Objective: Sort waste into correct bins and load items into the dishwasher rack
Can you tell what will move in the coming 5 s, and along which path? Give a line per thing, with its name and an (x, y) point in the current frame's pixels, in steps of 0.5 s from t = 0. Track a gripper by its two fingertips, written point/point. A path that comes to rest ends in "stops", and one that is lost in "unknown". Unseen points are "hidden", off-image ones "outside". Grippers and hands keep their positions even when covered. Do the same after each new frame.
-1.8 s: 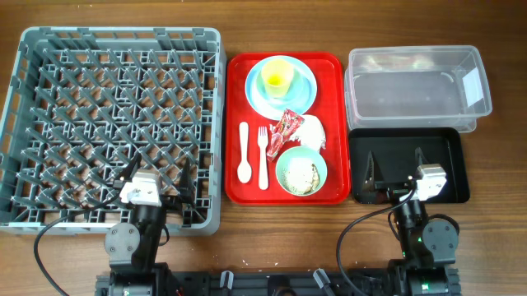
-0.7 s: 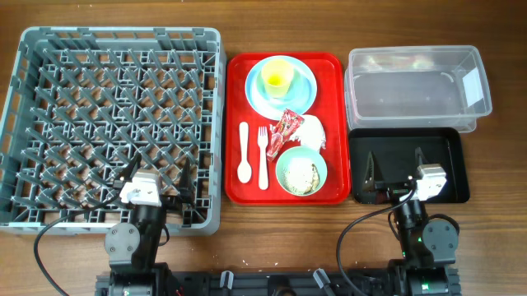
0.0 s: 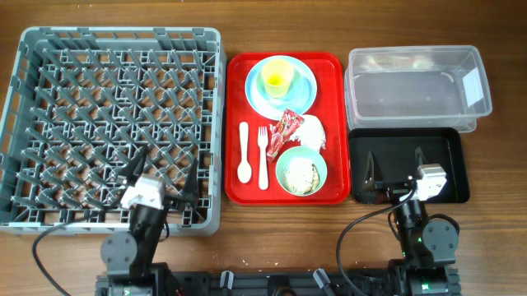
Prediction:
white plastic fork: (263, 157) (263, 157) (263, 157) (263, 157) (244, 139) (225, 120) (200, 132) (207, 138) (208, 143) stops
left gripper: (146, 147)/(197, 155) (200, 134)/(219, 143) (259, 148)/(271, 151) (260, 153)/(267, 154) (241, 139)/(248, 140) (222, 125)/(229, 126) (197, 132)/(203, 132) (203, 135)/(210, 135) (212, 135)/(224, 135) (226, 145)/(240, 146) (240, 156)/(252, 159)

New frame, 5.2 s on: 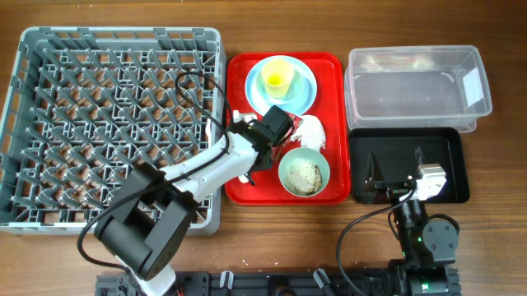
white plastic spoon: (244, 154) hidden (179, 146) (177, 153) (176, 161) stops
red snack wrapper: (284, 134) (284, 134) (284, 134) (284, 134) (284, 134) (284, 134) hidden hidden (381, 84) (387, 103) (387, 103)
left gripper: (241, 155)/(248, 156) (243, 149)/(249, 150) (177, 141)/(184, 143) (221, 144)/(234, 146) (265, 146)/(283, 149) (272, 140)/(290, 144) (279, 141)/(287, 144) (331, 101)/(335, 105) (382, 72)/(377, 89) (204, 18)/(218, 46) (135, 2)/(158, 32)

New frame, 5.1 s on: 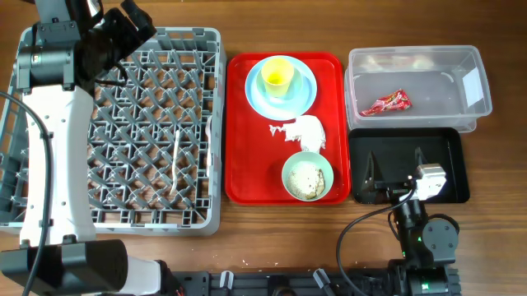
crumpled white napkin: (306, 132) (306, 132) (306, 135) (307, 137) hidden (399, 98) stops
light green bowl: (307, 176) (307, 176) (307, 176) (307, 176) (307, 176) (307, 176) (307, 176) (308, 176) (330, 169) (403, 145) (413, 147)
rice and food scraps: (307, 181) (307, 181) (307, 181) (307, 181) (307, 181) (307, 181) hidden (307, 181) hidden (407, 162) (407, 177)
right gripper: (371, 152)/(419, 148) (375, 181)/(385, 155) (339, 160)/(350, 147) (304, 139)/(314, 139) (401, 92)/(407, 88) (374, 120)/(378, 99) (286, 191)/(297, 183) (287, 189)/(295, 183) (310, 178)/(316, 173) (397, 143)/(399, 136) (425, 145)/(429, 139)

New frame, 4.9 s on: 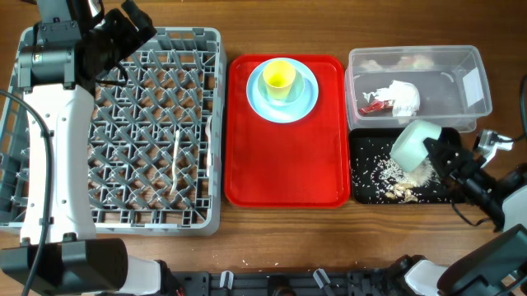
light green bowl: (415, 146) (407, 150) (415, 132) (312, 169) (310, 173) stops
rice and food scraps: (407, 177) (409, 177) (416, 171) stops
left gripper: (129, 2)/(153, 31) (129, 2)/(153, 31) (129, 2)/(153, 31) (129, 2)/(153, 31) (129, 2)/(153, 31) (129, 2)/(153, 31) (129, 2)/(153, 31) (129, 2)/(153, 31) (129, 2)/(153, 31) (129, 2)/(153, 31) (162, 23)/(182, 50)
right gripper: (426, 145)/(430, 139) (423, 146)/(427, 140) (408, 124)/(410, 118) (287, 169)/(297, 169) (294, 154)/(297, 136) (292, 146)/(292, 121) (291, 145)/(291, 120) (334, 134)/(335, 106) (405, 122)/(416, 92) (443, 113)/(465, 83) (430, 89)/(449, 61)

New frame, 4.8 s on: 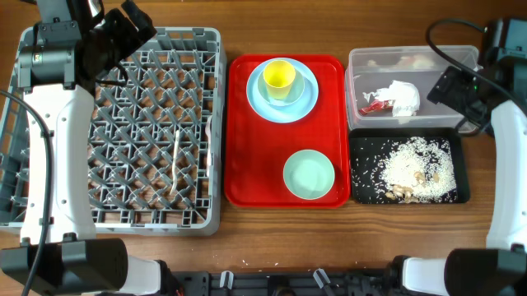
light green bowl: (309, 174) (309, 174) (307, 174) (305, 173) (302, 173) (301, 173) (289, 142) (222, 84) (183, 59) stops
left gripper: (129, 2)/(153, 31) (212, 55)/(225, 79) (259, 95)/(269, 114) (281, 127)/(294, 140) (304, 158)/(318, 166) (296, 168)/(306, 173) (270, 139)/(277, 144) (204, 93)/(211, 93) (168, 77)/(176, 74) (173, 82)/(181, 78) (178, 83)/(186, 79)
right gripper: (430, 98)/(449, 69) (430, 76)/(451, 48) (431, 67)/(451, 39) stops

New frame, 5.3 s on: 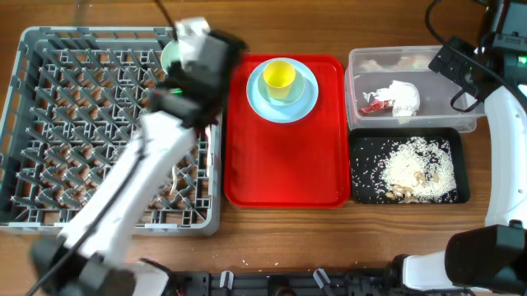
light green bowl: (185, 60) (187, 60) (187, 60) (192, 59) (197, 58) (191, 69) stops
yellow cup: (279, 80) (279, 80) (279, 80) (279, 80) (279, 80) (279, 80) (279, 80) (281, 81) hidden (219, 99) (213, 104)
left gripper: (183, 77)/(191, 76) (198, 76)/(206, 77) (196, 76)/(204, 77) (190, 61)/(194, 66) (184, 46)/(183, 54) (134, 39)/(137, 70) (245, 47)/(242, 68) (280, 86)/(292, 87) (272, 81)/(283, 83) (226, 96)/(224, 105) (215, 93)/(214, 100)

